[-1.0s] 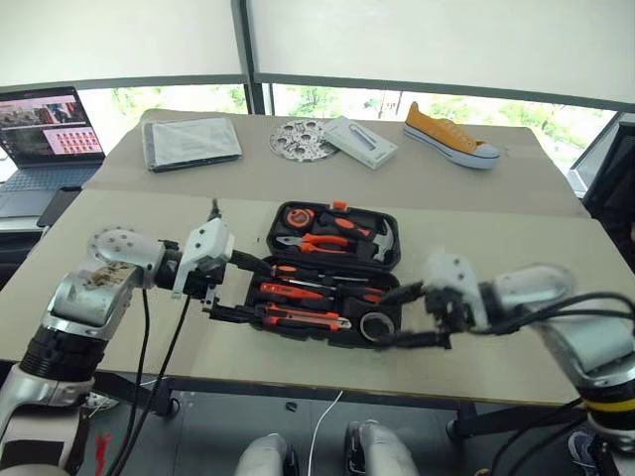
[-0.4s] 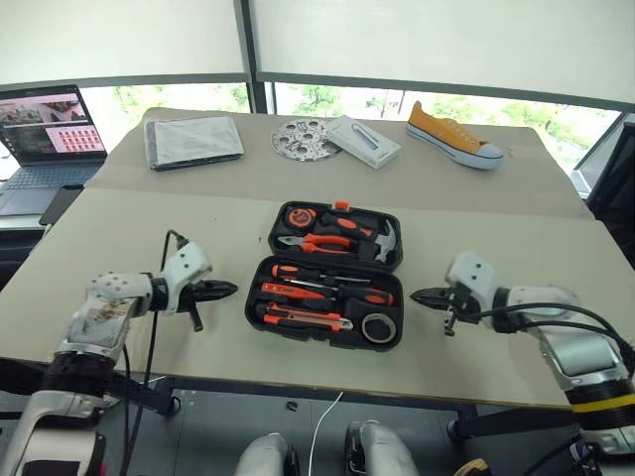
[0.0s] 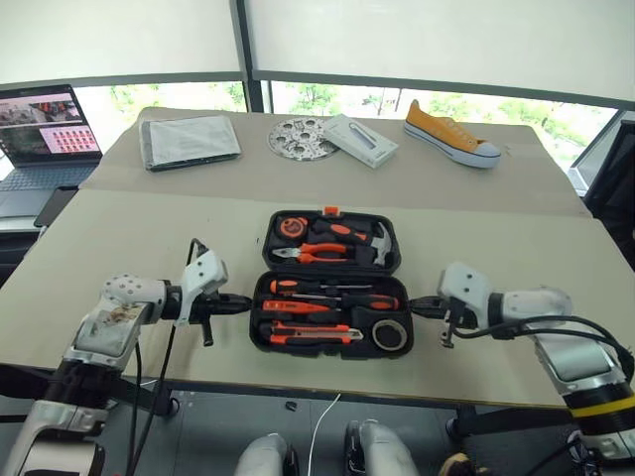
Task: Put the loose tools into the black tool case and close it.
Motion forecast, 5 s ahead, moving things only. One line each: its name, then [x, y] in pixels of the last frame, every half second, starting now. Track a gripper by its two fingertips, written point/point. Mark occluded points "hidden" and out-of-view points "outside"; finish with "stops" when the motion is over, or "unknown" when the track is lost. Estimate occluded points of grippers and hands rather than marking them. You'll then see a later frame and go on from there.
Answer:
black tool case: [331, 285] [331, 297] [331, 297] [331, 296] [329, 296] [329, 291] [330, 270] [331, 249] [332, 252] [335, 275] [341, 279]
left gripper: [252, 300]/[251, 306] [251, 306]/[250, 311] [264, 247]/[262, 251] [271, 245]/[270, 250] [270, 243]/[269, 248] [268, 239]/[267, 244] [264, 225]/[264, 230] [260, 210]/[261, 215] [240, 213]/[244, 220] [195, 229]/[207, 241] [232, 238]/[236, 246]
right gripper: [408, 302]/[409, 308] [412, 303]/[409, 312] [410, 234]/[392, 249] [393, 243]/[392, 248] [391, 240]/[390, 246] [389, 248]/[388, 252] [395, 233]/[393, 237] [401, 218]/[399, 223] [409, 251]/[407, 258] [425, 336]/[422, 348] [414, 336]/[411, 341]

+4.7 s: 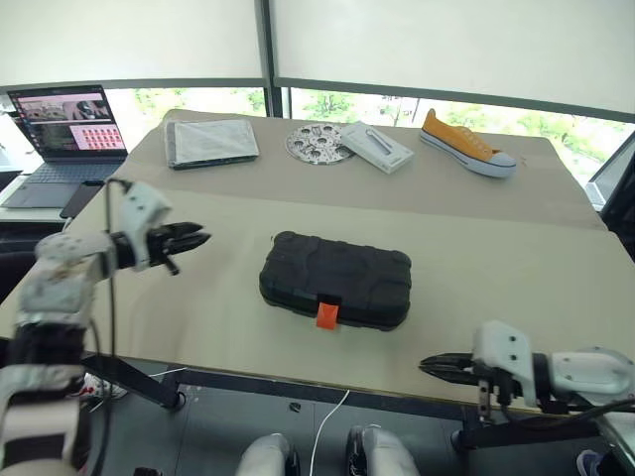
black tool case: [335, 280] [345, 278] [350, 278] [350, 278] [349, 279] [349, 279] [346, 276] [342, 273] [343, 274] [337, 271] [331, 271]
left gripper: [203, 226]/[211, 235] [251, 247]/[253, 253] [285, 263]/[284, 268] [301, 272]/[299, 277] [316, 282]/[314, 287] [322, 280]/[320, 285] [324, 276]/[322, 281] [326, 278]/[324, 283] [329, 280]/[327, 285] [327, 278]/[325, 283] [265, 275]/[266, 298]
right gripper: [421, 362]/[418, 367] [409, 319]/[407, 324] [399, 297]/[398, 301] [392, 305]/[391, 309] [384, 313]/[384, 317] [381, 310]/[380, 314] [373, 306]/[372, 310] [382, 301]/[381, 304] [384, 302]/[383, 305] [378, 286]/[378, 290] [423, 278]/[418, 301]

